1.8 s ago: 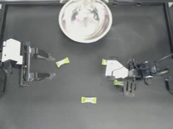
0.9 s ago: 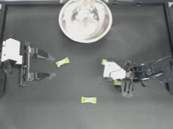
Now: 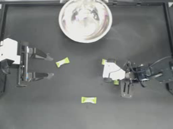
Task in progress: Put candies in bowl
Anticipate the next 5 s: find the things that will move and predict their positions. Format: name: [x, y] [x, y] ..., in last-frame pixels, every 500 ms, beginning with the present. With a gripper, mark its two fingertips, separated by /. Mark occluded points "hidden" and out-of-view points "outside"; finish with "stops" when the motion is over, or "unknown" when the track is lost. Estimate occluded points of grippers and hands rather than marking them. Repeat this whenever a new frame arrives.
green and white wrapped candy: [121, 83] [117, 72] [108, 43] [98, 17] [92, 7] hidden hidden [93, 19] stops
left gripper: [53, 59]/[54, 74] [53, 59]/[53, 75] [53, 59]/[53, 74] [53, 58]/[54, 74] [53, 58]/[54, 73] [53, 58]/[54, 73] [53, 58]/[54, 73] [53, 58]/[54, 73] [53, 58]/[54, 74] [52, 47]/[55, 61] [56, 48]/[59, 62]
right gripper: [121, 81]/[120, 85] [117, 70]/[116, 74] [107, 41]/[105, 45] [97, 15]/[95, 19] [91, 5]/[89, 9] [89, 5]/[84, 15] [91, 4]/[85, 19] [111, 24]/[103, 41] [121, 42]/[118, 59] [130, 48]/[129, 66] [131, 53]/[131, 70]

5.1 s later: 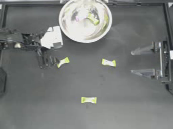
green and white wrapped candy: [62, 62] [62, 62] [62, 62] [62, 62] [62, 62] [63, 63] [66, 60] [75, 46] [80, 24] [82, 17] [82, 28]
left gripper: [56, 49]/[59, 62] [59, 53]/[62, 66] [60, 55]/[64, 67] [60, 56]/[64, 69] [62, 57]/[66, 68] [63, 61]/[64, 65] [66, 57]/[67, 61] [75, 44]/[76, 48] [80, 22]/[81, 26] [83, 14]/[85, 19] [81, 12]/[86, 24]
right gripper: [131, 53]/[131, 71] [131, 53]/[131, 71] [131, 53]/[131, 71] [131, 53]/[131, 71] [131, 54]/[130, 71] [131, 54]/[130, 71] [131, 54]/[130, 71] [131, 54]/[130, 71] [129, 54]/[129, 72] [127, 55]/[128, 73] [127, 55]/[128, 73]

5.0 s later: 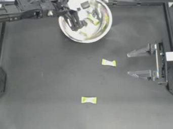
green and white wrapped candy: [82, 29] [91, 31] stops
left gripper: [81, 12]/[87, 24] [78, 11]/[83, 25] [67, 20]/[71, 36] [57, 36]/[60, 53] [56, 48]/[57, 65] [53, 52]/[54, 69] stops
right gripper: [127, 55]/[128, 73] [127, 55]/[128, 73] [127, 53]/[127, 70] [125, 45]/[122, 61] [117, 45]/[114, 60] [111, 48]/[109, 62] [108, 52]/[107, 65] [107, 56]/[106, 68] [107, 57]/[106, 67] [108, 60]/[107, 64] [106, 58]/[106, 62]

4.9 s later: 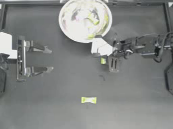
green and white wrapped candy: [108, 62] [102, 53] [96, 33] [92, 16] [90, 21] [91, 22] stops
left gripper: [52, 52]/[53, 68] [52, 52]/[53, 68] [52, 53]/[53, 68] [52, 53]/[53, 68] [52, 53]/[53, 68] [51, 53]/[53, 69] [57, 67]/[57, 83] [70, 76]/[70, 92] [80, 85]/[80, 100] [86, 90]/[85, 105] [88, 93]/[87, 106]
right gripper: [107, 60]/[106, 64] [102, 51]/[101, 55] [96, 31]/[95, 35] [91, 14]/[90, 18] [93, 7]/[88, 19] [95, 13]/[89, 28] [106, 39]/[103, 57] [116, 43]/[114, 61] [121, 45]/[120, 63] [122, 47]/[121, 65] [123, 47]/[122, 65]

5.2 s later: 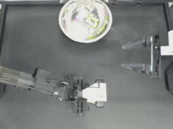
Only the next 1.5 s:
left gripper: [88, 93]/[88, 107] [89, 95]/[89, 108] [90, 95]/[89, 106] [89, 97]/[89, 104]
right gripper: [123, 47]/[122, 65] [127, 47]/[126, 65] [127, 48]/[126, 67] [127, 48]/[126, 67]

